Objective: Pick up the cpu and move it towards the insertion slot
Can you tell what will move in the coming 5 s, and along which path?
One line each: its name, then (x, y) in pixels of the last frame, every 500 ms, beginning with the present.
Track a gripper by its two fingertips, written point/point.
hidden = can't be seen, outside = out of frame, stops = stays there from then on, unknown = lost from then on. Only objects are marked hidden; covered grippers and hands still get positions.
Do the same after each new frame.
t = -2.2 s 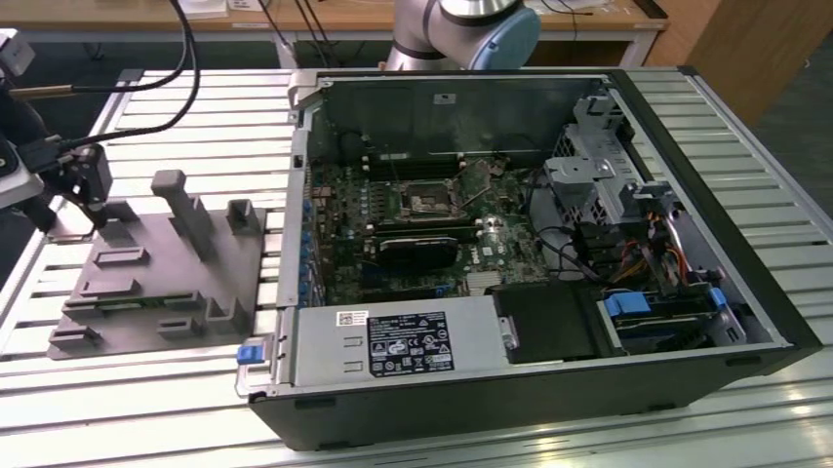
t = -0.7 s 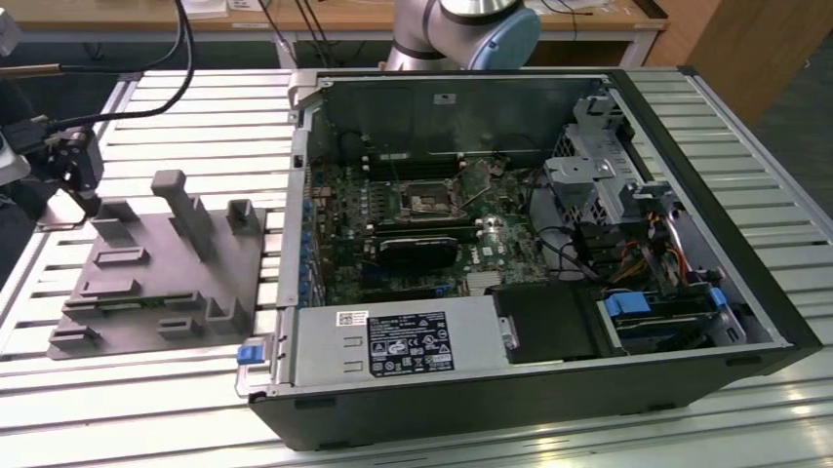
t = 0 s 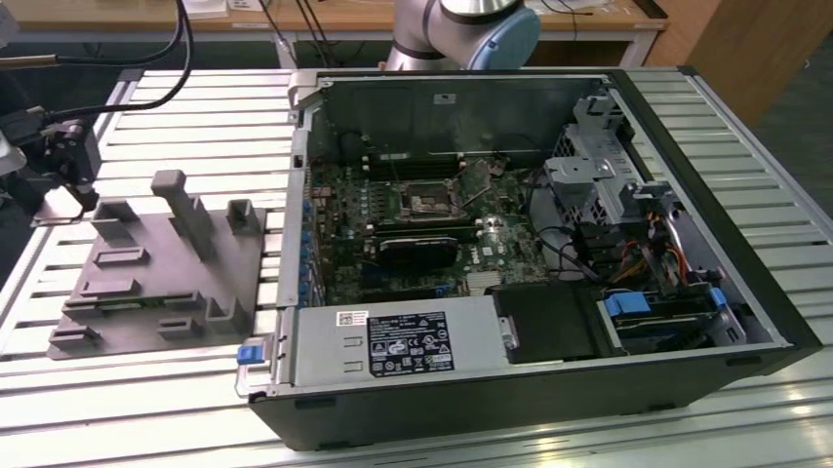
square silver CPU chip: (59, 205) (57, 203) (55, 202) (53, 200) (51, 198) (49, 195) (46, 192) (42, 189) (38, 185) (35, 181) (32, 177)
gripper: (93, 217)/(46, 220) (91, 214)/(44, 217) (89, 212)/(43, 215) (88, 210)/(41, 214) (86, 208)/(39, 211) (85, 206)/(37, 209) (82, 203)/(34, 206) (79, 199)/(30, 202) (76, 195)/(27, 198) (73, 191)/(24, 194) (71, 188)/(21, 191)

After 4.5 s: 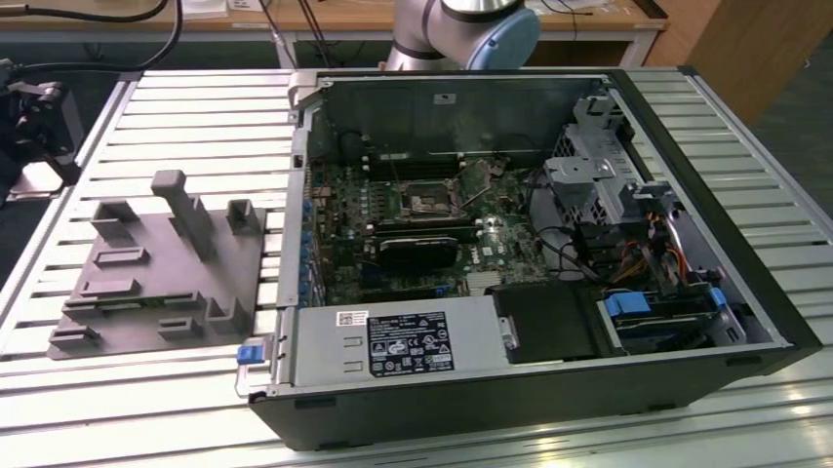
square silver CPU chip: (35, 181) (32, 177) (29, 173) (27, 168) (24, 164) (22, 160) (19, 156) (17, 151) (13, 146) (9, 140) (5, 132)
gripper: (73, 191)/(24, 194) (71, 188)/(21, 191) (68, 183)/(17, 187) (65, 180)/(14, 183) (62, 176)/(11, 179) (60, 172)/(8, 175) (57, 169)/(5, 172) (54, 165)/(2, 168) (51, 160)/outside (47, 154)/outside (40, 146)/outside

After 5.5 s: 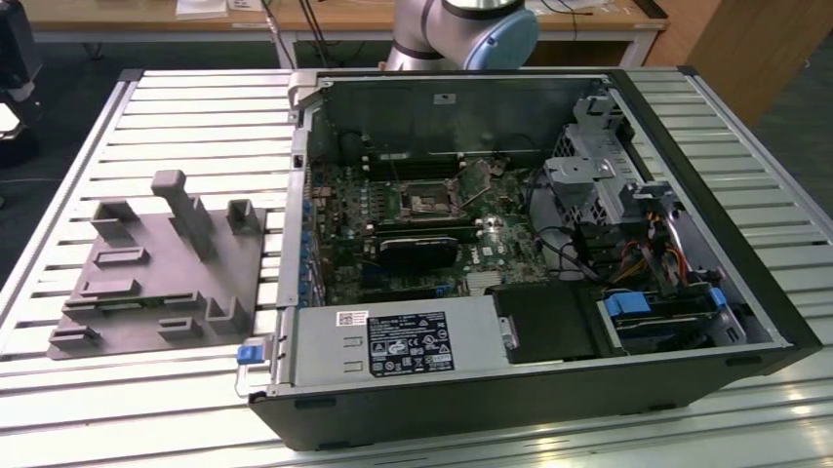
square silver CPU chip: (1, 121) (0, 113) (0, 108) (0, 103) (0, 99) (0, 97) (1, 96) (2, 94) (5, 92) (9, 90) (13, 89)
gripper: (33, 136)/outside (26, 127)/outside (21, 120)/outside (22, 117)/outside (26, 116)/outside (30, 114)/outside (35, 113)/outside (39, 111)/outside (43, 110)/outside (48, 108)/outside (53, 107)/outside

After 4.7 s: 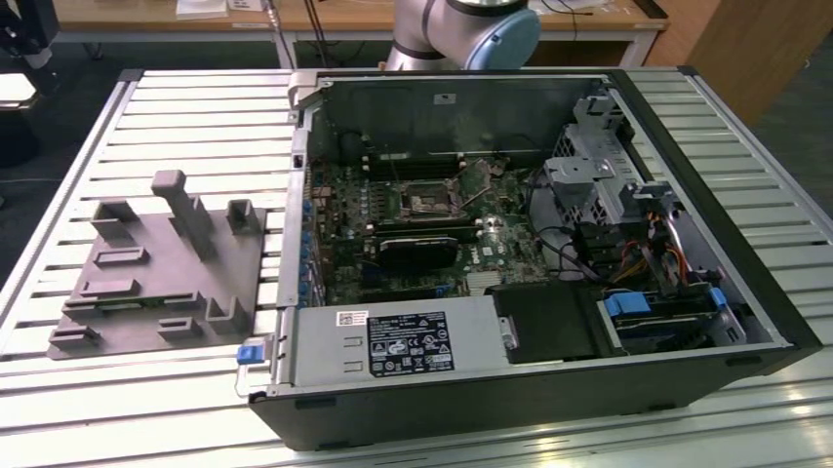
square silver CPU chip: (10, 90) (14, 89) (19, 87) (23, 86) (27, 85) (31, 85) (34, 83) (38, 83) (43, 82) (49, 81) (57, 80)
gripper: (50, 107)/outside (54, 106)/outside (58, 105)/outside (61, 104)/(3, 106) (65, 103)/(6, 105) (69, 102)/(10, 104) (73, 101)/(14, 103) (77, 100)/(18, 102) (82, 98)/(24, 100) (88, 97)/(30, 99) (95, 96)/(37, 98)

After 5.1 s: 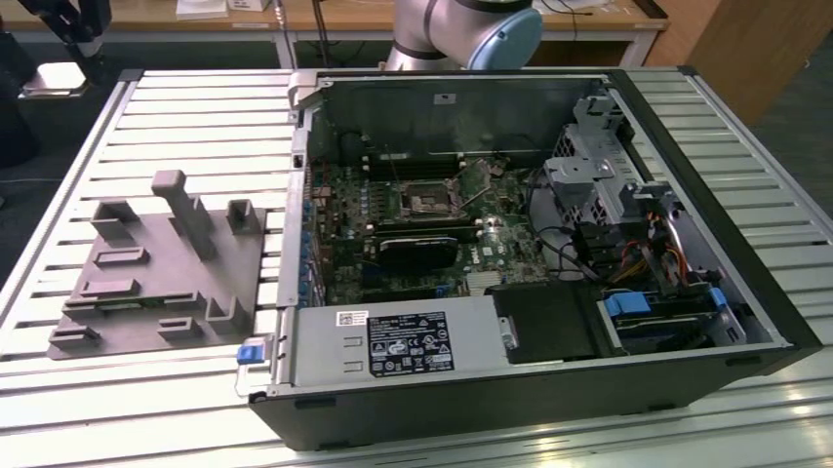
square silver CPU chip: (59, 79) (73, 79) (92, 79) (115, 78) (132, 77) (150, 77) (162, 76) (178, 75) (195, 74) (217, 72) (237, 69)
gripper: (97, 96)/(39, 98) (111, 95)/(54, 97) (130, 94)/(73, 96) (152, 94)/(95, 95) (169, 93)/(113, 95) (184, 92)/(129, 94) (197, 91)/(142, 93) (211, 91)/(157, 92) (230, 90)/(176, 91) (251, 88)/(199, 89) (269, 84)/(218, 85)

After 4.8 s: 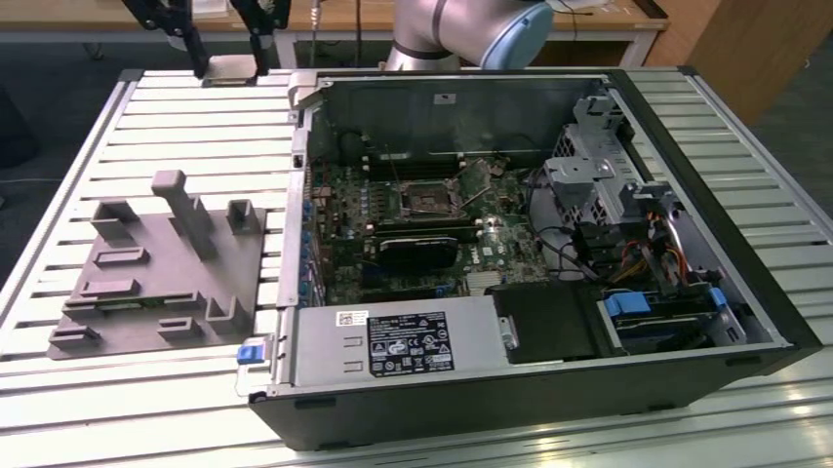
square silver CPU chip: (230, 70) (246, 67) (262, 63) (278, 59) (294, 56) (312, 55) (327, 55) (341, 55) (357, 55) (373, 55) (389, 55)
gripper: (263, 86)/(211, 87) (280, 81)/(229, 82) (292, 76)/(243, 77) (303, 72)/(254, 73) (322, 71)/(274, 72) (339, 71)/(292, 71) (353, 70)/(305, 71) (367, 70)/(320, 71) (382, 70)/(336, 71) (398, 70)/(352, 70) (412, 69)/(366, 70)

